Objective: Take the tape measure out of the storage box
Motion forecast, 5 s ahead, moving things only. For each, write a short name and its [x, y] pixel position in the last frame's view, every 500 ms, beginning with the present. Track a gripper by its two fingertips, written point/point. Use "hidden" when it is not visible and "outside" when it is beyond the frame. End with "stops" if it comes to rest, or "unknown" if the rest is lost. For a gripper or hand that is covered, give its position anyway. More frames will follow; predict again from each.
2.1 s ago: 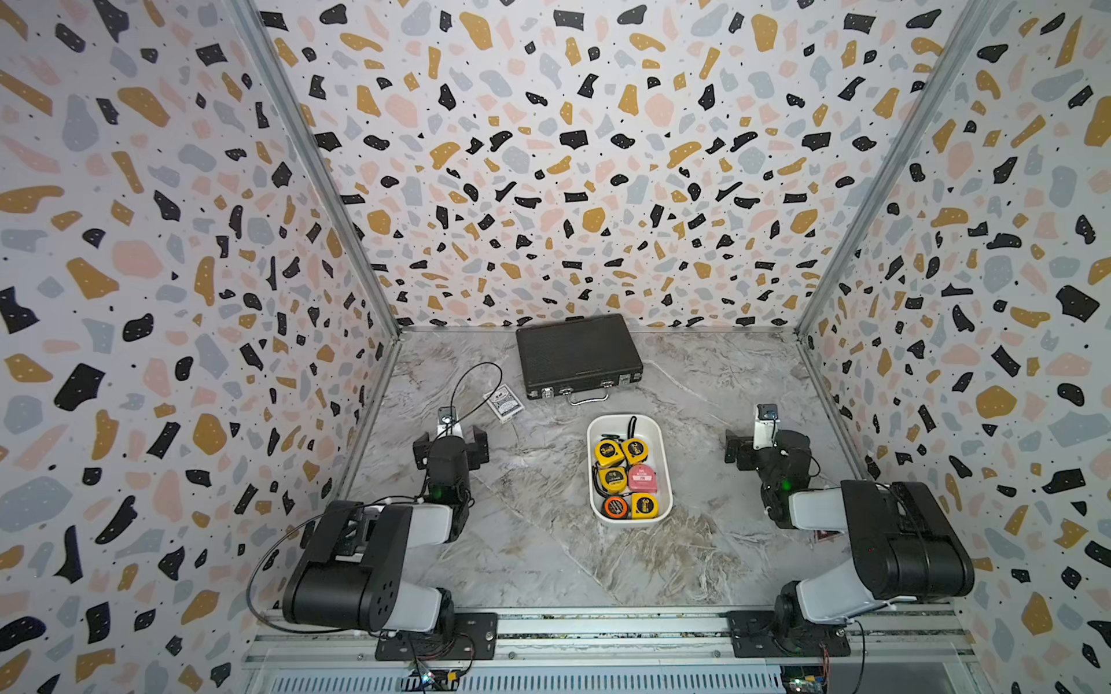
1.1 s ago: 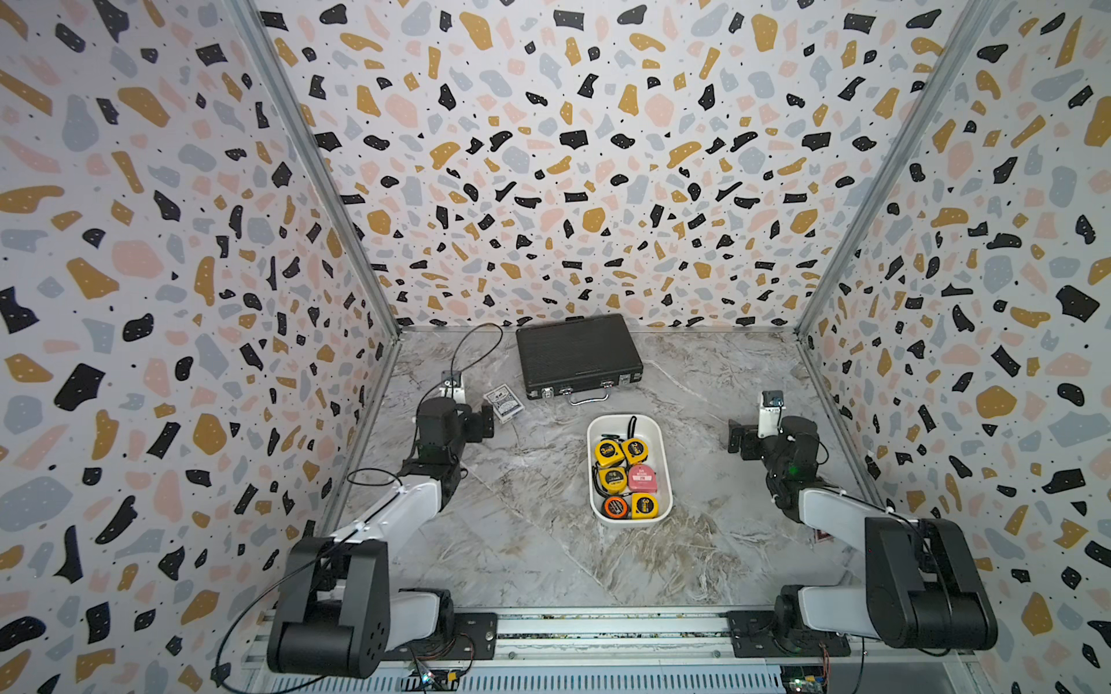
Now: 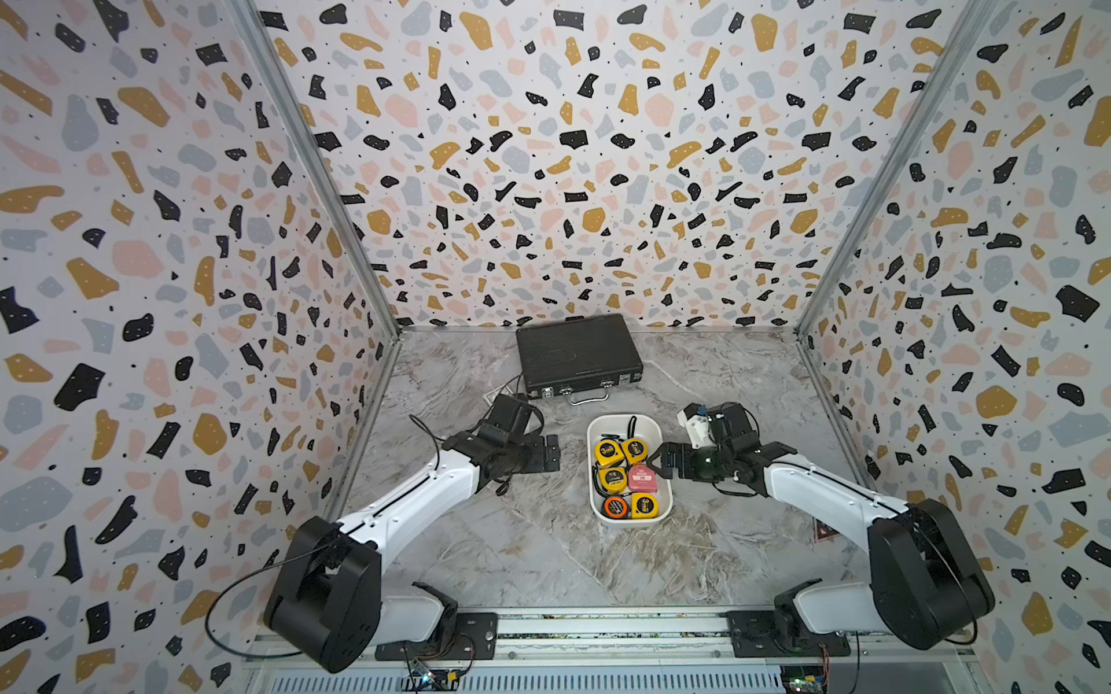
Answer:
white storage box: [628, 468] [621, 468] [610, 468] [597, 466] [578, 462] stops
yellow tape measure: [613, 479] [604, 479] [594, 480] [582, 477] [566, 472] stops
pink tape measure: [642, 477] [634, 475] [621, 475] [610, 473] [594, 468] stops
yellow tape measure: [608, 451] [599, 451] [588, 453] [577, 449] [562, 446] hidden hidden hidden hidden hidden hidden
yellow tape measure: [635, 449] [627, 449] [613, 449] [602, 446] [588, 442] stops
orange and black tape measure: [616, 507] [609, 508] [598, 509] [585, 504] [568, 500] stops
yellow tape measure: [644, 505] [637, 503] [628, 503] [614, 500] [597, 494] stops
left gripper: [554, 439]/[555, 467] [588, 441]/[587, 470] [583, 452]/[574, 472] [566, 452]/[557, 461] [558, 451]/[539, 458] [581, 465]/[538, 472] [588, 471]/[539, 478] [587, 472]/[541, 479] [584, 473]/[545, 480] stops
right gripper: [656, 472]/[658, 446] [632, 467]/[634, 439] [620, 462]/[623, 435] [619, 459]/[622, 434] [618, 457]/[622, 432] [623, 463]/[627, 439] stops

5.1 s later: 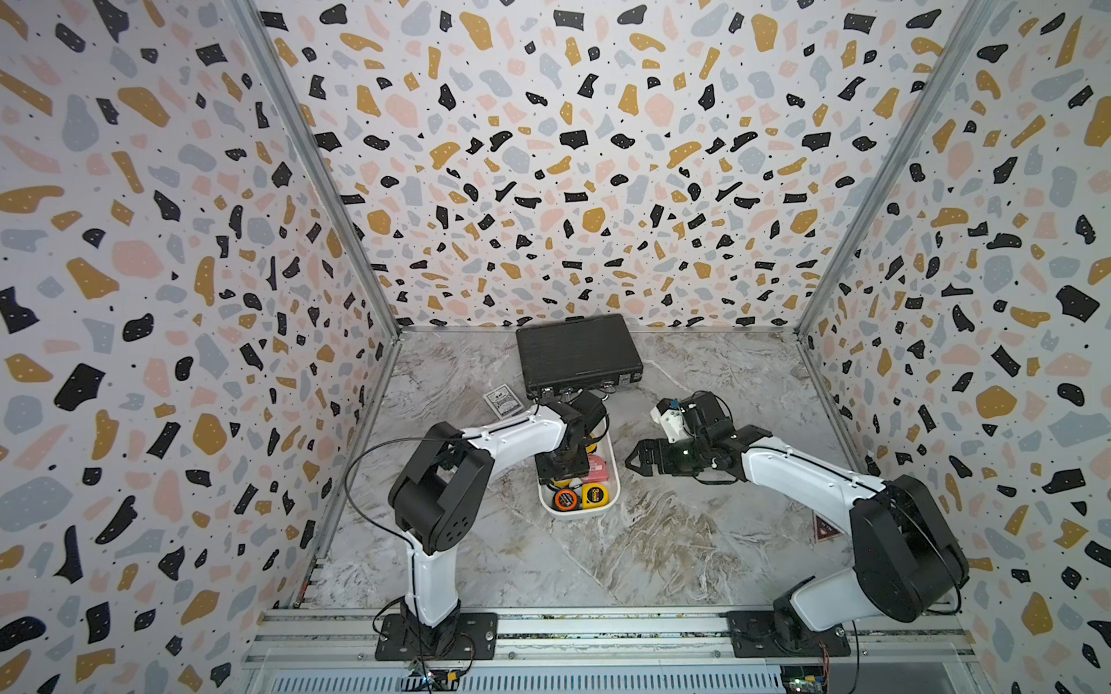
yellow tape measure: [566, 472] [566, 462] hidden hidden hidden [643, 437] [654, 434] [674, 432] [695, 436] [696, 450] [696, 455]
left gripper: [578, 472]/[552, 481] [580, 457]/[552, 466] [584, 443]/[558, 455] [607, 432]/[585, 447] [638, 428]/[618, 447] [652, 429]/[633, 449] [655, 421]/[623, 452] [628, 424]/[580, 457] [586, 442]/[532, 462] [585, 452]/[530, 469] [587, 456]/[531, 471]
right gripper: [625, 468]/[628, 446] [626, 467]/[629, 445] [632, 467]/[635, 446] [646, 465]/[640, 446] [651, 458]/[645, 437] [651, 450]/[651, 431] [655, 443]/[658, 429] [675, 441]/[679, 425] [698, 444]/[703, 427] [700, 457]/[705, 439] [701, 463]/[705, 437]

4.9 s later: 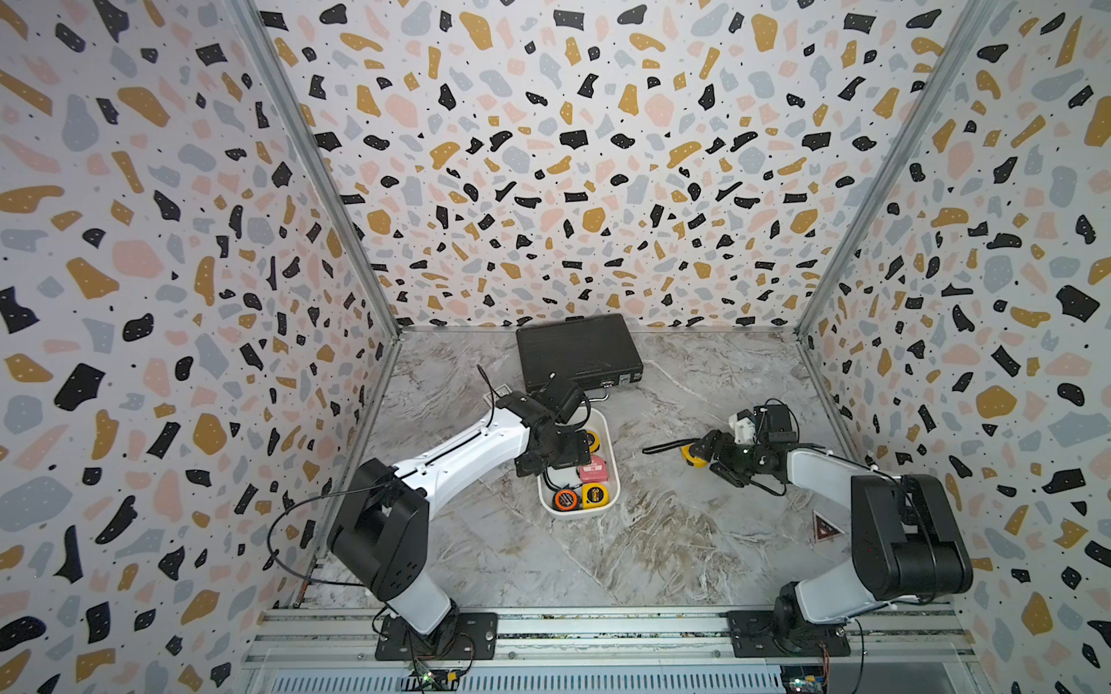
pink tape measure: [594, 468] [594, 468] [594, 468] [594, 468] [592, 468] [589, 465] [587, 458] [599, 446] [641, 434] [654, 443] [654, 448]
left gripper: [585, 456]/[530, 472] [599, 455]/[542, 463] [609, 461]/[553, 467] [613, 466]/[559, 471] [610, 467]/[568, 471] [605, 463]/[574, 467] [602, 455]/[571, 460] [613, 441]/[583, 451] [650, 423]/[627, 442] [662, 430]/[637, 452] [656, 426]/[617, 455]
right gripper: [700, 463]/[705, 437] [709, 462]/[709, 434] [712, 462]/[712, 435] [713, 463]/[713, 435] [713, 463]/[713, 435] [711, 463]/[711, 436] [706, 463]/[706, 437] [675, 467]/[672, 444] [655, 466]/[648, 446] [654, 454]/[656, 436] [654, 457]/[657, 441]

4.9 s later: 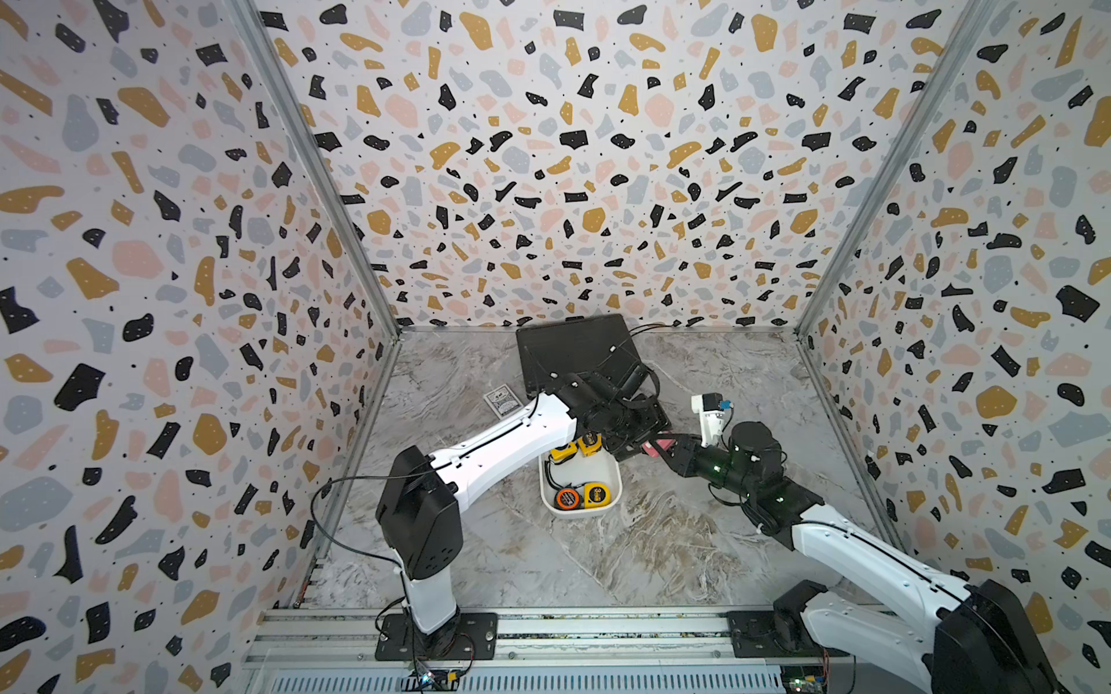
pink tape measure: [656, 444] [648, 467] [647, 485] [650, 491] stops
left gripper: [665, 425]/[632, 455] [625, 435]/[570, 461] [602, 449]/[543, 469] [599, 449]/[540, 466] [601, 446]/[540, 456] [592, 442]/[540, 449] [590, 442]/[542, 448] [583, 446]/[543, 451] [578, 447]/[546, 454] stops
right gripper: [656, 453]/[660, 437] [649, 475]/[653, 457] [649, 492]/[654, 475] [652, 497]/[657, 477] [653, 498]/[658, 474] [661, 496]/[663, 472] [665, 489]/[667, 467] stops

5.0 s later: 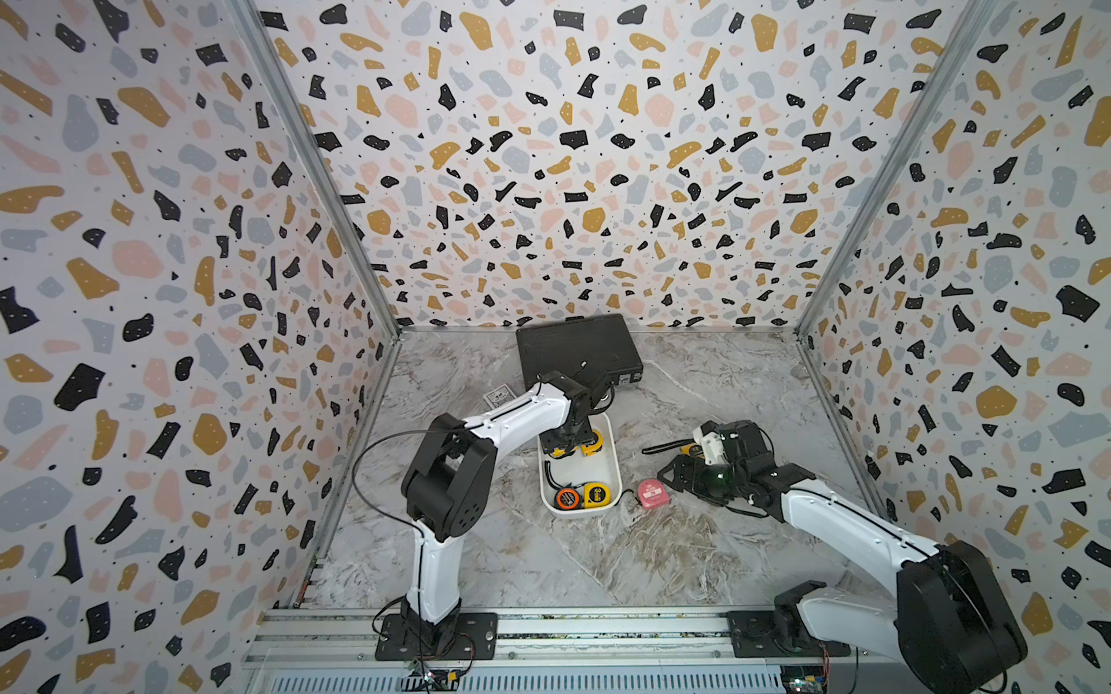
yellow tape measure: [561, 444] hidden [644, 423] [661, 432] [667, 434] [691, 462] [695, 488] [696, 496] stops
left gripper: [575, 442]/[547, 449] [594, 435]/[566, 448] [646, 418]/[621, 436] [670, 422]/[649, 442] [673, 420]/[646, 446] [677, 411]/[627, 446] [622, 425]/[564, 453] [609, 435]/[550, 460] [609, 440]/[550, 458] [608, 437]/[549, 452] [612, 435]/[557, 449]
right gripper: [663, 484]/[665, 463] [658, 468]/[654, 449] [658, 458]/[650, 438] [665, 449]/[661, 430] [667, 444]/[668, 429] [691, 472]/[696, 456] [696, 496]/[702, 479] [698, 505]/[703, 486] [698, 509]/[703, 485] stops

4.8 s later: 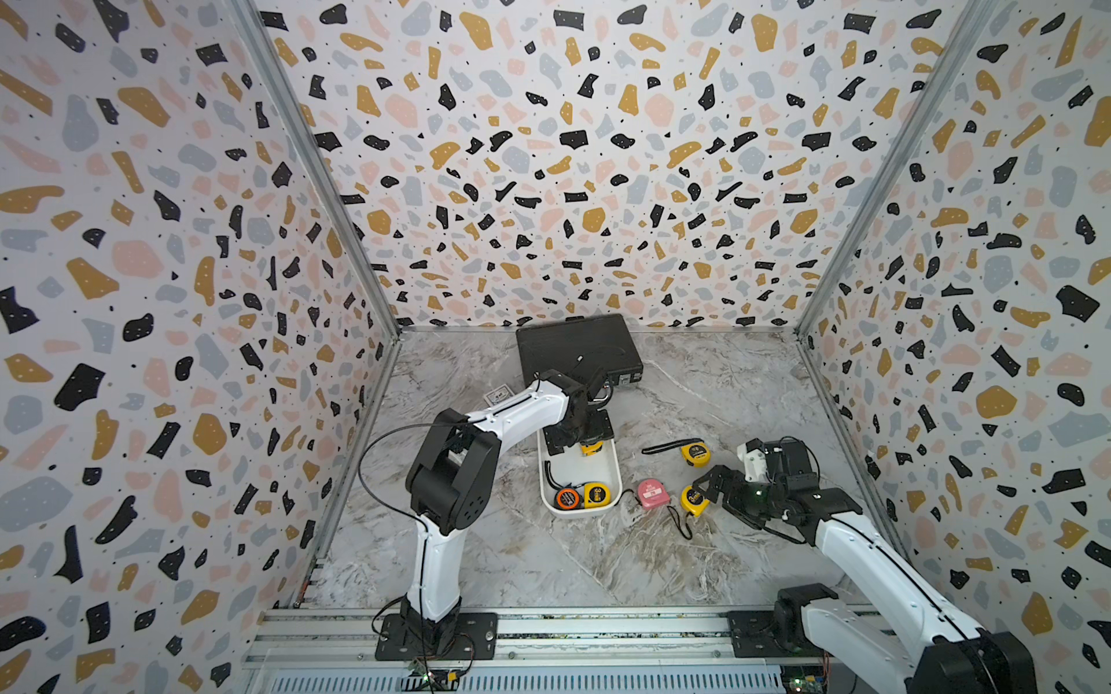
yellow tape measure: [590, 442] [590, 442] [590, 442] [587, 444] [585, 430] [614, 430] [638, 439] [647, 437] stops
left gripper: [611, 435]/[554, 449] [613, 434]/[561, 448] [611, 434]/[566, 448] [601, 439]/[573, 448] [598, 423]/[571, 435] [624, 420]/[602, 438] [647, 428]/[627, 447] [654, 423]/[628, 448] [654, 414]/[618, 447] [630, 408]/[581, 446] [623, 415]/[571, 453]
right gripper: [703, 501]/[700, 477] [703, 501]/[700, 477] [701, 498]/[698, 475] [700, 493]/[696, 472] [687, 474]/[683, 455] [666, 460]/[658, 440] [654, 452]/[650, 433] stops

